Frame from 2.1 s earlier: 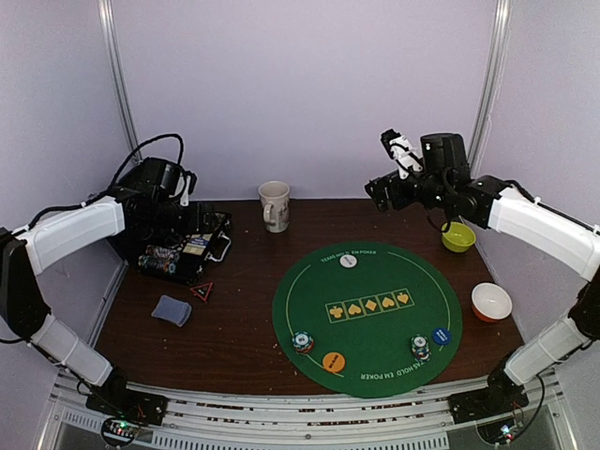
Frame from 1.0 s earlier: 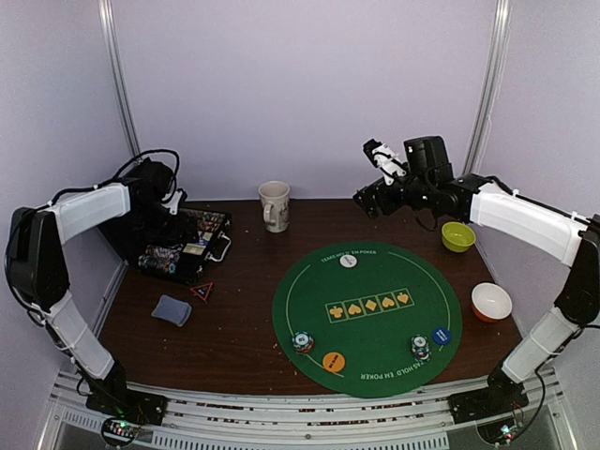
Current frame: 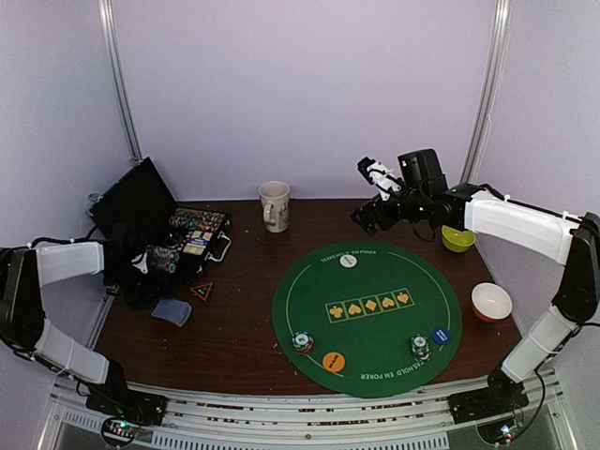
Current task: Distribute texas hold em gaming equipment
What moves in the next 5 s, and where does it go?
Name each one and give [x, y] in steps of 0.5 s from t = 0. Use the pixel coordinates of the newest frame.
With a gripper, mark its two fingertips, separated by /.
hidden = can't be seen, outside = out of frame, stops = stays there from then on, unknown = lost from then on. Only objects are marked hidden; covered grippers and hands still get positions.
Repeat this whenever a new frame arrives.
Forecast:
deck of blue-backed playing cards: [172, 310] [174, 310] [177, 310] [181, 310] [201, 310] [218, 308] [227, 307] stops
blue-backed playing card: [172, 308] [174, 309] [177, 309] [181, 309] [201, 309] [218, 307] [227, 307] stops
robot's left gripper: [153, 304]/[175, 295] [153, 307]/[175, 298] [157, 311]/[176, 303] [167, 311]/[183, 305] [187, 317]/[203, 312] [210, 317]/[227, 313] [202, 262]/[231, 264] [212, 276]/[225, 304] [216, 291]/[225, 320] [216, 296]/[225, 325] [223, 297]/[229, 321]

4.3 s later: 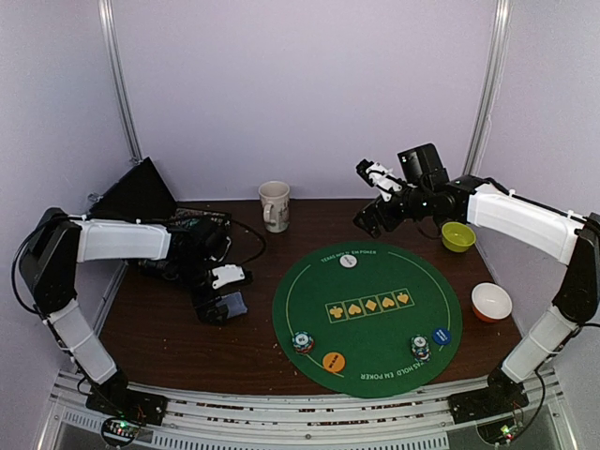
deck of blue-backed playing cards: [227, 307] [228, 306] [230, 306] [231, 305] [237, 280] [244, 254] [244, 253] [245, 253] [247, 255] stops
blue-backed playing card: [227, 307] [228, 305] [230, 304] [231, 303] [237, 278] [244, 253] [245, 251] [246, 252] [248, 254] stops
robot's left gripper: [215, 294]/[224, 323] [218, 294]/[227, 319] [223, 299]/[229, 324] [224, 302]/[228, 319] [228, 283]/[231, 299] [237, 250]/[240, 267] [235, 250]/[238, 266] [237, 247]/[240, 264] [238, 243]/[243, 271] [241, 248]/[244, 267] [241, 251]/[244, 269]
robot's right gripper: [355, 221]/[381, 200] [355, 222]/[381, 200] [355, 222]/[381, 200] [355, 222]/[381, 201] [326, 217]/[351, 212] [269, 232]/[287, 236] [249, 242]/[264, 246] [242, 249]/[246, 251] [245, 253]/[246, 254] [247, 253]/[249, 254] [255, 249]/[264, 250]

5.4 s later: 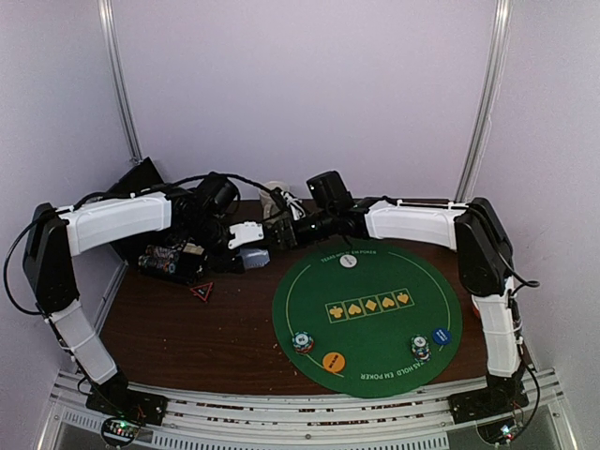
blue-backed playing card: [250, 257] [250, 259] [250, 255] [250, 252] [251, 256] [252, 256] [252, 257] [254, 257] [257, 257] [262, 256] [267, 256]
robot's left gripper: [240, 254]/[243, 272] [239, 256]/[242, 274] [241, 249]/[245, 267] [241, 240]/[246, 269] [244, 237]/[249, 271] [247, 243]/[250, 269] [248, 241]/[252, 274] [250, 247]/[252, 272] stops
robot's right gripper: [260, 245]/[270, 244] [256, 249]/[268, 248] [247, 250]/[254, 253] [250, 251]/[251, 252] [252, 256]/[254, 257] [254, 254]/[255, 256] [253, 256]/[255, 257] [253, 254]/[255, 255] [258, 251]/[264, 255] [268, 253]/[276, 254] [274, 252]/[277, 252]

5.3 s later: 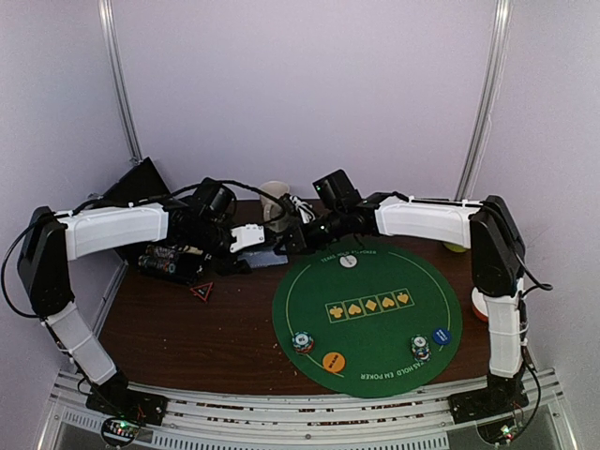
blue-backed playing card: [269, 255] [275, 245] [286, 236] [316, 252] [298, 287] [284, 308] stops
blue-backed playing card: hidden hidden [254, 259] [251, 261] [251, 260] [250, 260] [250, 259] [251, 257] [254, 255] [261, 254] [268, 251]
robot's right gripper: [277, 251]/[278, 251] [281, 249]/[281, 249] [290, 235]/[290, 235] [325, 263]/[325, 263] [292, 304]/[292, 304] [292, 306]/[295, 306] [296, 273]/[313, 273] [263, 245]/[276, 248] [255, 253]/[265, 254] [263, 252]/[271, 252] [269, 251]/[276, 251]

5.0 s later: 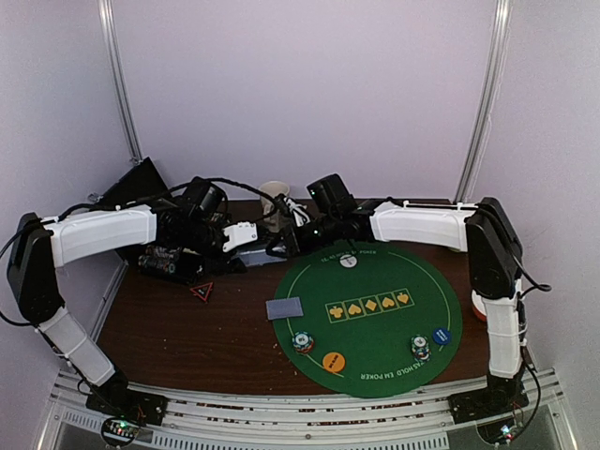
blue-backed playing card: [267, 252] [276, 244] [290, 230] [411, 272] [438, 303] [444, 306] [445, 303] [447, 304] [450, 307] stops
robot's right gripper: [269, 251]/[275, 251] [277, 248]/[277, 248] [296, 227]/[296, 227] [418, 274]/[418, 274] [444, 302]/[445, 302] [452, 306]/[452, 306] [448, 300]/[449, 300] [454, 288]/[466, 291] [422, 265]/[435, 265] [279, 234]/[291, 231] [261, 250]/[275, 244]

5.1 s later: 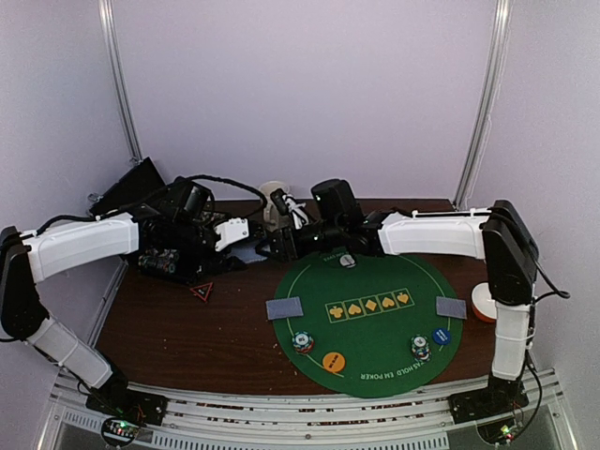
blue-backed playing card: [250, 249] [254, 249] [257, 249] [261, 248] [266, 247] [271, 237] [318, 233] [275, 293] [273, 300] [274, 302] [275, 304]
robot's right gripper: [258, 250]/[271, 245] [258, 247]/[269, 244] [263, 247]/[272, 244] [268, 246]/[273, 245] [275, 243]/[275, 243] [279, 234]/[279, 234] [325, 233]/[325, 233] [282, 292]/[282, 292] [280, 299]/[280, 299] [281, 301]/[282, 301] [284, 302]/[291, 302]

